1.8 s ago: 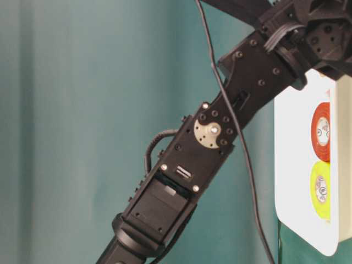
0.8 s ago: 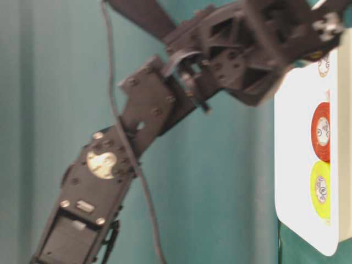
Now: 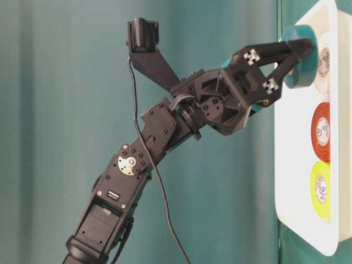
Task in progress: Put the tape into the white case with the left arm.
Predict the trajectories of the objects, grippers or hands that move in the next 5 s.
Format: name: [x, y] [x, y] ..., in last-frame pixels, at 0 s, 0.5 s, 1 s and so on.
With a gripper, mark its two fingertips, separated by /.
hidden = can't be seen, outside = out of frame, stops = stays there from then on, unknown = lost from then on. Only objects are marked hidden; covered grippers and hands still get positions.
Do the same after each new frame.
teal tape roll: [300, 56] [300, 64] [301, 71] [302, 76] [306, 76] stops
robot's left gripper: [292, 47]/[299, 42] [271, 61]/[277, 57] [268, 67]/[274, 63] [266, 76]/[289, 62] [243, 79]/[268, 68] [216, 112]/[243, 121] [207, 179]/[229, 208] [202, 237]/outside [207, 248]/outside [209, 213]/[232, 253] [237, 144]/[270, 171]

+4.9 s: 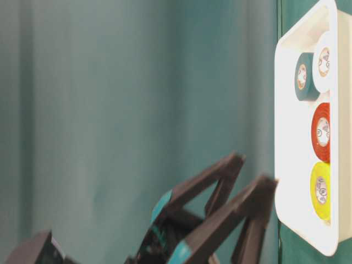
black tape roll: hidden hidden hidden hidden hidden hidden hidden hidden [345, 56] [319, 76] [306, 113]
robot's left gripper: [229, 162]/[259, 190] [263, 88]/[310, 104] [315, 15]/outside outside outside outside outside outside [316, 43]/[328, 40] [268, 75]/[275, 75] [277, 115]/[284, 114]

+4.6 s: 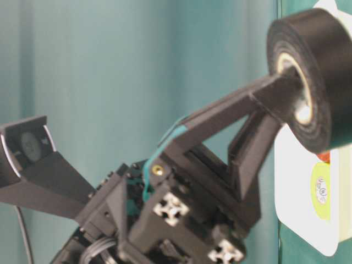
black tape roll: [313, 80] [304, 121] [293, 132] [289, 138] [291, 133] [302, 133] [304, 135] stops
robot's left gripper: [272, 78]/[279, 78] [274, 120]/[281, 119] [266, 135]/[273, 134] [266, 141]/[274, 140] [271, 134]/[278, 132] [262, 141]/[291, 133] [257, 152]/[288, 148] [255, 158]/[291, 170] [278, 191]/[330, 243] [298, 215]/outside outside

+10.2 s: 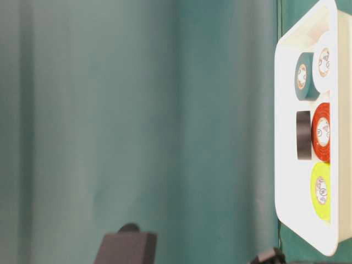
blue tape roll: hidden [325, 203] [274, 177] [265, 172] [274, 174] [295, 180] [305, 184] stops
robot's left gripper: outside [321, 198]/[335, 208] [253, 169]/[260, 168] [250, 179]/[255, 176] [254, 177]/[260, 173] [250, 190]/[266, 175] [241, 200]/[257, 190] [237, 209]/[254, 215] [247, 216]/[272, 247] [245, 225]/outside [205, 260]/outside

